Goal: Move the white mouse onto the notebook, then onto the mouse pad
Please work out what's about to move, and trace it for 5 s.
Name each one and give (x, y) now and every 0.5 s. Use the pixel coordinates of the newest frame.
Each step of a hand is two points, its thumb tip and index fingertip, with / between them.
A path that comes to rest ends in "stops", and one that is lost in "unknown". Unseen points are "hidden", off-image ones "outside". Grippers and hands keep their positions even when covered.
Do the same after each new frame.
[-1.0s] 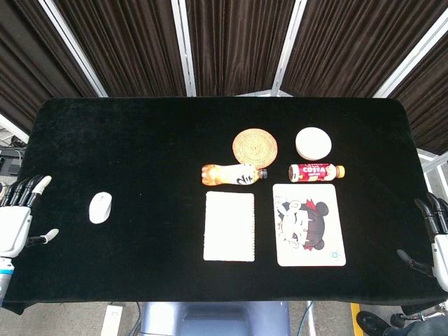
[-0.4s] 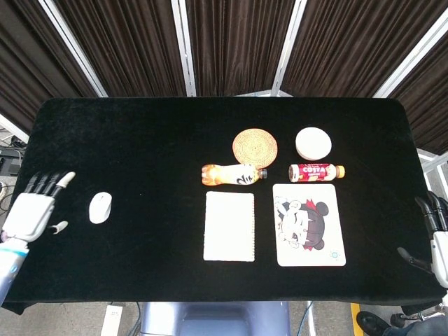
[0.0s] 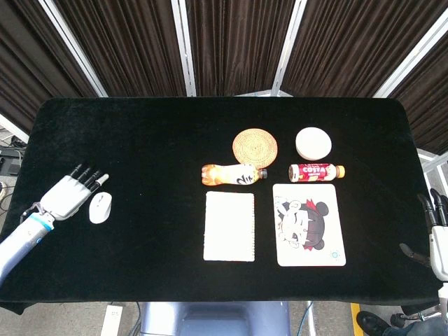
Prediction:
white computer mouse: (100, 208) (100, 208) (102, 207) (107, 206) (133, 206) (187, 211) hidden (225, 221) stops
left robot hand: (80, 210)/(107, 176) (102, 211)/(118, 193) (105, 211)/(120, 199) (109, 211)/(122, 202) (136, 212)/(149, 203) (190, 217)/(205, 210) (223, 226)/(239, 223) (228, 216)/(248, 196) (140, 190)/(150, 149) (69, 204)/(61, 149) (61, 212)/(51, 157)
right robot hand: (400, 244)/(419, 195) (405, 244)/(424, 194) (407, 244)/(428, 194) (407, 243)/(429, 193) (411, 241)/(434, 192) (421, 239)/(446, 189) (426, 238)/(447, 189) (424, 241)/(447, 191) (405, 242)/(426, 192) (335, 235)/(338, 200) (262, 228)/(250, 211)

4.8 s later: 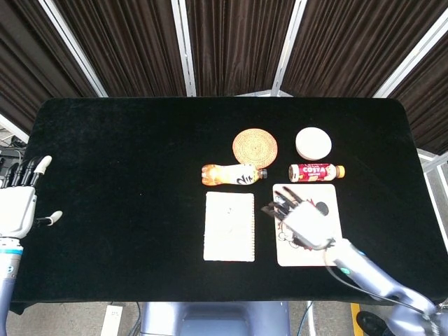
white computer mouse: (225, 221) (225, 221) (225, 221) (225, 221) (224, 221) (226, 220) (249, 214) (299, 223) (302, 229) stops
left robot hand: (61, 212)/(50, 157) (62, 212)/(51, 157) (63, 213)/(52, 158) (65, 213)/(55, 158) (64, 212)/(53, 157) (63, 212)/(53, 156) (64, 212)/(55, 158) (66, 214)/(58, 160) (69, 214)/(61, 160) (68, 214)/(60, 160) (65, 220)/(57, 166)
right robot hand: (273, 228)/(262, 209) (246, 228)/(231, 214) (224, 228)/(206, 220) (223, 229)/(206, 221) (223, 228)/(207, 220) (226, 227)/(212, 220) (250, 221)/(238, 214) (298, 229)/(283, 221) (303, 234)/(290, 228) (303, 234)/(287, 224) (313, 230)/(296, 210)

